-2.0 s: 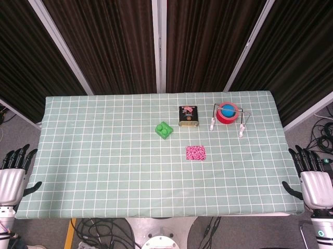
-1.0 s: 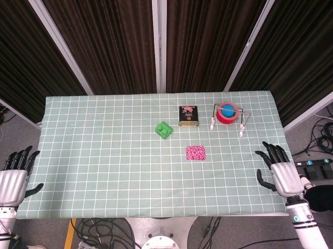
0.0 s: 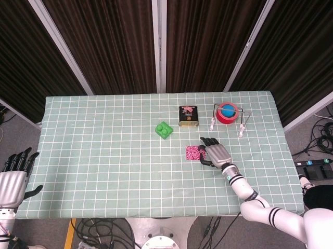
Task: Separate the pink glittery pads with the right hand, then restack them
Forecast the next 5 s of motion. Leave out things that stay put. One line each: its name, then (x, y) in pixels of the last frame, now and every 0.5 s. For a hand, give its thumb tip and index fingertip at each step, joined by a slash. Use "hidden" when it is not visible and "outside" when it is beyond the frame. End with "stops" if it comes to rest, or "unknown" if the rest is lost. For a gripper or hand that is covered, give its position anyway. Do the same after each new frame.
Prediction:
pink glittery pad: (196, 153) (196, 153) (197, 158) (203, 170) (203, 170) (204, 173) stops
pink glittery pad: hidden hidden (196, 156) (198, 160) (198, 160) (198, 160) (198, 160) (198, 160) (210, 159) (213, 159) (214, 159)
right robot hand: (201, 154)/(198, 149) (195, 152)/(193, 147) (198, 161)/(195, 155) (206, 171)/(203, 165) (206, 171)/(204, 165) (204, 174)/(202, 168) (194, 169)/(192, 162) (190, 168)/(187, 162) (203, 165)/(202, 160) (203, 165)/(203, 153) (199, 163)/(198, 148)

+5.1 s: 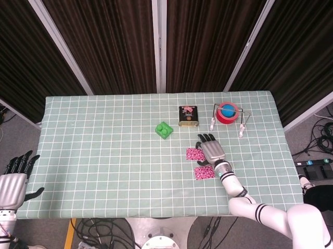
pink glittery pad: (196, 154) (196, 154) (195, 154) (195, 154) (195, 154) (198, 157) (204, 171) stops
right robot hand: (198, 162)/(197, 148) (196, 161)/(195, 147) (195, 160)/(194, 147) (193, 161)/(194, 147) (193, 161)/(195, 148) (197, 165)/(198, 151) (205, 178)/(203, 164) (206, 180)/(203, 166) (204, 180)/(203, 166) (205, 181)/(202, 165) (208, 176)/(206, 158)

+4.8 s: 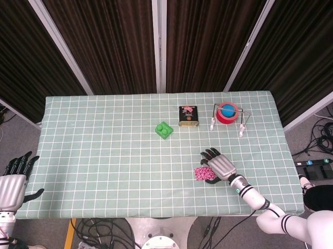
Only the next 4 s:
pink glittery pad: hidden (214, 159) (214, 159) (214, 159) (215, 159) (213, 158) (206, 170) (204, 173) (204, 173)
right robot hand: (206, 181)/(201, 164) (213, 168)/(212, 150) (215, 166)/(216, 148) (215, 168)/(216, 151) (216, 167)/(216, 153) (215, 165)/(214, 151) (210, 177)/(206, 163) (209, 179)/(204, 166) (210, 177)/(204, 161)

